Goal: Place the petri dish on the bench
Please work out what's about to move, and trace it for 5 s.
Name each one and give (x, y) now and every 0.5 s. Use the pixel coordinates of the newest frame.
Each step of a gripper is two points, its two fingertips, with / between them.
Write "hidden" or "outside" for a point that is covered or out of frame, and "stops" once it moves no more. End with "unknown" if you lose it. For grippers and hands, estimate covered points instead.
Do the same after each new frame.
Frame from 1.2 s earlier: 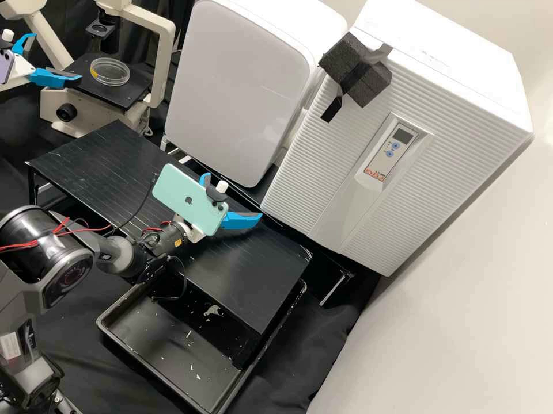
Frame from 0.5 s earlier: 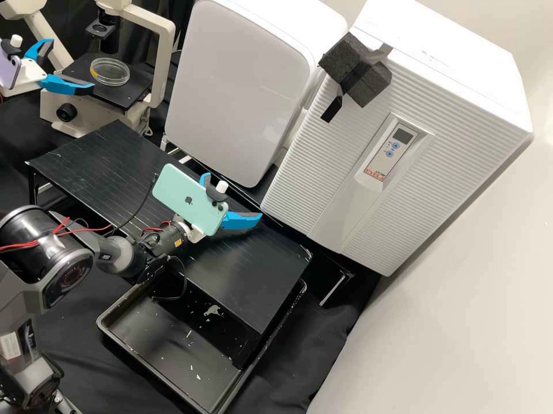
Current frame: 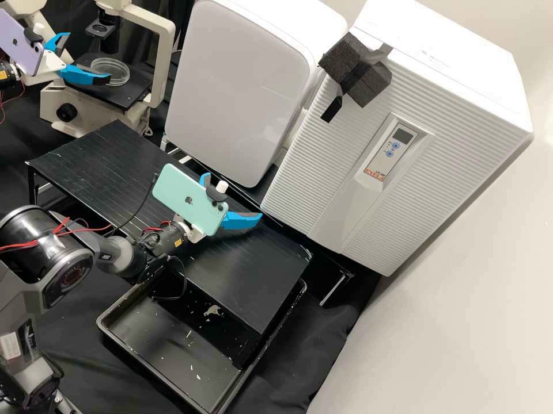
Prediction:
left gripper: (111, 76)/(70, 34) (119, 83)/(81, 44) (124, 85)/(87, 48) (128, 84)/(91, 49) (128, 82)/(93, 50) (125, 77)/(95, 51) (122, 80)/(96, 55) (120, 88)/(97, 62) (136, 128)/(124, 98) (152, 168)/(150, 134) (168, 208)/(177, 170)

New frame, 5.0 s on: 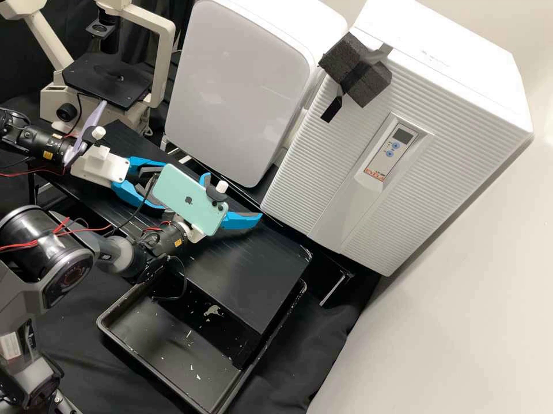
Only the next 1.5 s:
left gripper: (168, 208)/(177, 170) (173, 210)/(182, 172) (164, 199)/(171, 151) (152, 181)/(156, 122)

